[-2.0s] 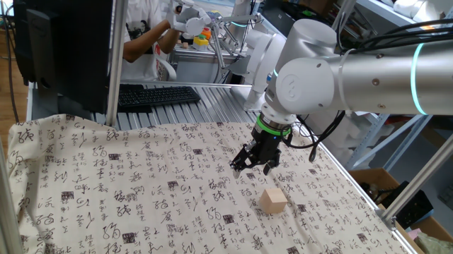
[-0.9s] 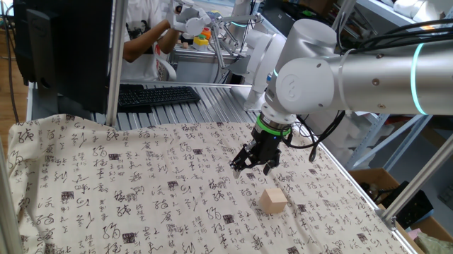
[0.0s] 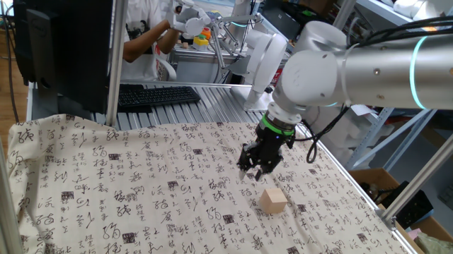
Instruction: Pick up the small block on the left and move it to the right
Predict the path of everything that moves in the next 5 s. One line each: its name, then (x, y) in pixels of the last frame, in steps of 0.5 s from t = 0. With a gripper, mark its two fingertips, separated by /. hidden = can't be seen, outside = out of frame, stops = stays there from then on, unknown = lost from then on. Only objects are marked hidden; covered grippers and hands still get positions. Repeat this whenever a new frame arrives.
gripper: (240, 178)/(254, 180) (247, 180)/(247, 180) (247, 180)/(247, 180) (250, 178)/(250, 178) (255, 176)/(255, 176) (263, 177)/(263, 177) (266, 178)/(266, 178) stops

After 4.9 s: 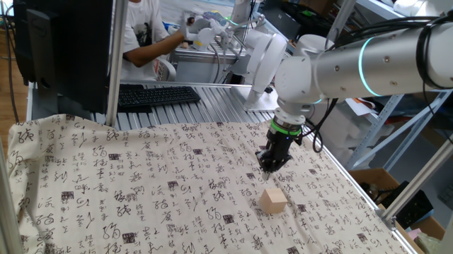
gripper: (264, 179)/(264, 179) (264, 179)/(264, 179) (265, 179)/(265, 179) (265, 180)/(265, 180) (265, 180)/(265, 180) (269, 184)/(269, 184) (273, 183)/(273, 183) (277, 186)/(277, 186) stops

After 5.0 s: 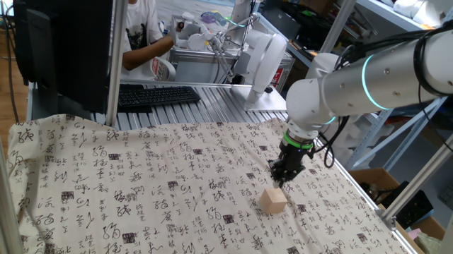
gripper: (275, 187)/(278, 187) (270, 187)/(283, 187) (266, 186)/(286, 186) (262, 187)/(288, 187) (264, 191)/(284, 191) (262, 191)/(287, 191) (261, 192)/(286, 192) (260, 194)/(285, 194) (259, 196)/(284, 196) stops

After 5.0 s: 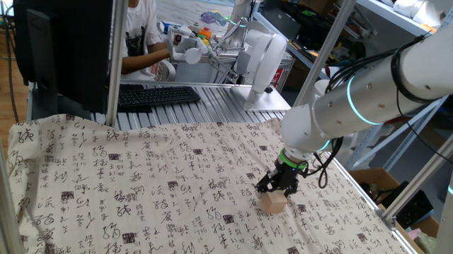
small wooden cube: (273, 201) (273, 201) (273, 201) (273, 200) (273, 200) (277, 196) (276, 194) (271, 193) (267, 192) stops
gripper: (259, 197)/(283, 198) (259, 199)/(282, 199) (261, 200)/(280, 200) (263, 200)/(277, 200) (263, 200)/(277, 200) (264, 198)/(279, 197) (266, 194)/(280, 194) (263, 191)/(277, 191) (256, 192)/(271, 193) (253, 194)/(269, 195) (252, 194)/(268, 195)

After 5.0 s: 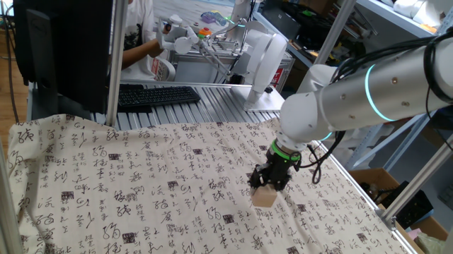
small wooden cube: (265, 195) (265, 195) (265, 195) (265, 194) (263, 195) (256, 198) (247, 201) (239, 203) (236, 206) (235, 208) (233, 212)
gripper: (253, 194)/(268, 195) (253, 194)/(269, 195) (253, 195)/(268, 194) (253, 195)/(268, 194) (249, 195)/(264, 195) (240, 199)/(256, 200) (231, 202)/(248, 203) (224, 205)/(240, 206) (223, 205)/(240, 206) (222, 210)/(239, 210) (222, 212)/(239, 212)

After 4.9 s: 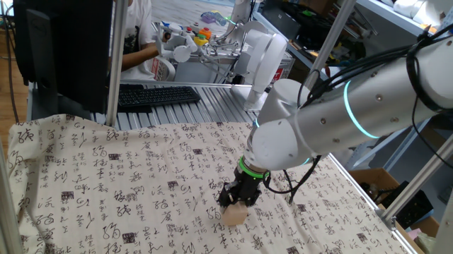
gripper: (223, 212)/(239, 212) (222, 214)/(238, 214) (222, 214)/(239, 214) (222, 214)/(239, 214) (221, 213)/(240, 214) (220, 211)/(243, 212) (224, 202)/(248, 204) (232, 196)/(256, 199) (235, 195)/(257, 198) (249, 192)/(253, 192) (257, 190)/(257, 190)

